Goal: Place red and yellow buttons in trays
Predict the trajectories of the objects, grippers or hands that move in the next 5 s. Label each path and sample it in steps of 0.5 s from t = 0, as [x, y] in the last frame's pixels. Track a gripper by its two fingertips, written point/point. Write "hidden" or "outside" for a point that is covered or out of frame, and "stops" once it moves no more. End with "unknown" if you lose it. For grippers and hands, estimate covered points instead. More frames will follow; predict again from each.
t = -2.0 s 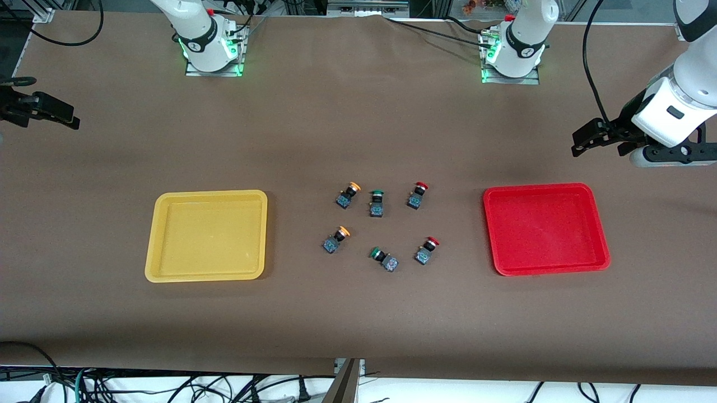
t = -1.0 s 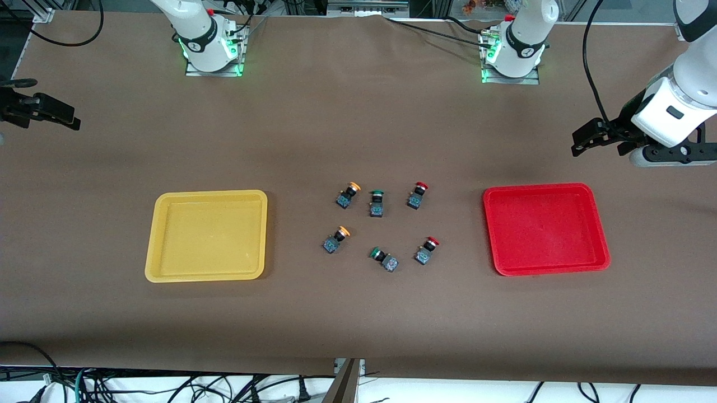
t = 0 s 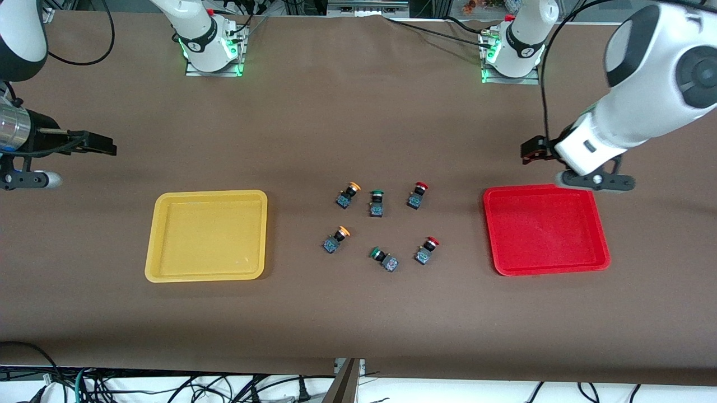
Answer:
yellow push button: [336, 238] [336, 238] [336, 238] [336, 238] [336, 238] [336, 238] [336, 238] [329, 243] [276, 244] [212, 241] [184, 236]
robot's left gripper: [526, 160]/[565, 164] [462, 171]/[498, 182] [418, 185]/[449, 198] [402, 186]/[428, 201] [399, 185]/[422, 201] [400, 185]/[423, 200] [400, 186]/[422, 200] [405, 189]/[417, 197] [424, 182]/[435, 190] [477, 192]/[487, 204] [516, 206]/[521, 219]
robot's right gripper: [72, 151]/[113, 151] [143, 188]/[179, 196] [227, 203]/[257, 219] [269, 217]/[293, 235] [290, 230]/[313, 249] [308, 237]/[331, 255] [320, 233]/[342, 250] [321, 244]/[331, 251] [264, 253]/[277, 258] [202, 246]/[216, 248] [172, 241]/[186, 242]

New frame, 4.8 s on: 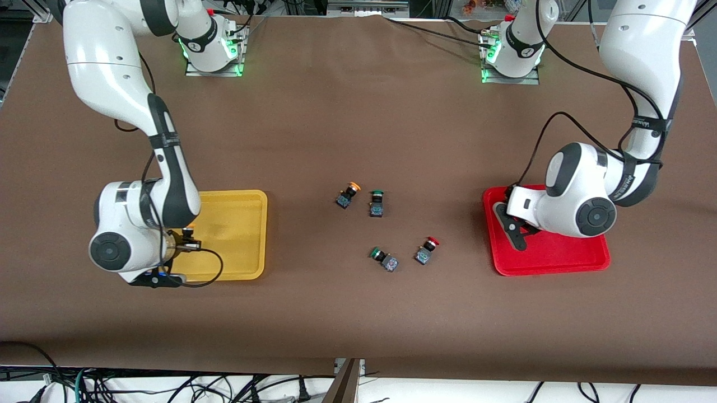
yellow push button: [347, 195] [347, 195] [347, 195] [347, 195] [347, 195] [347, 195] [347, 195] [347, 195] [330, 201] [287, 215] [244, 224]
robot's left gripper: [506, 200]/[513, 213] [524, 214]/[528, 227] [520, 214]/[524, 228] [523, 213]/[528, 229] [500, 202]/[510, 218] [441, 201]/[455, 214] [414, 239]/[431, 251] [409, 249]/[424, 261] [416, 255]/[432, 268] [421, 257]/[436, 270] [423, 258]/[439, 272]
robot's right gripper: [179, 243]/[193, 244] [175, 239]/[189, 240] [162, 240]/[189, 242] [202, 234]/[233, 242] [266, 225]/[293, 241] [305, 217]/[328, 235] [326, 201]/[350, 218] [330, 193]/[353, 208] [337, 197]/[347, 203] [288, 218]/[299, 223] [229, 234]/[242, 237]

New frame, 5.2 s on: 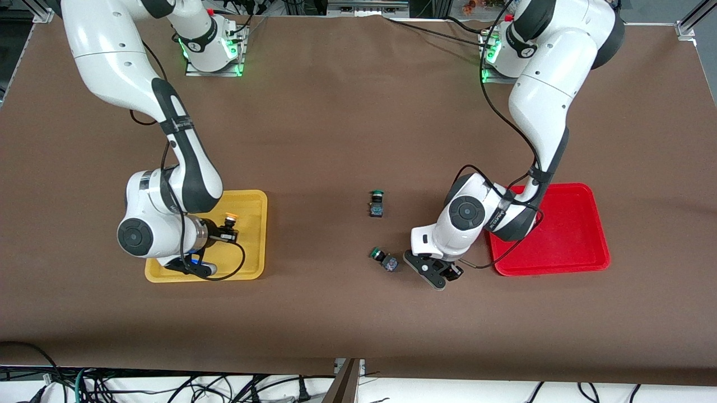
robot's left gripper: [425, 261]/[440, 274] [427, 265]/[436, 273] [450, 245]/[462, 252] [513, 245]/[524, 254] [541, 244]/[551, 253] [535, 238]/[559, 260] [541, 229]/[577, 249] [567, 211]/[614, 214] [573, 181]/[620, 183] [569, 158]/[615, 159] [569, 158]/[614, 159]
robot's right gripper: [221, 231]/[233, 233] [212, 230]/[233, 234] [176, 233]/[209, 237] [142, 214]/[180, 217] [77, 178]/[120, 180] [39, 132]/[87, 135] [33, 112]/[81, 117] stops

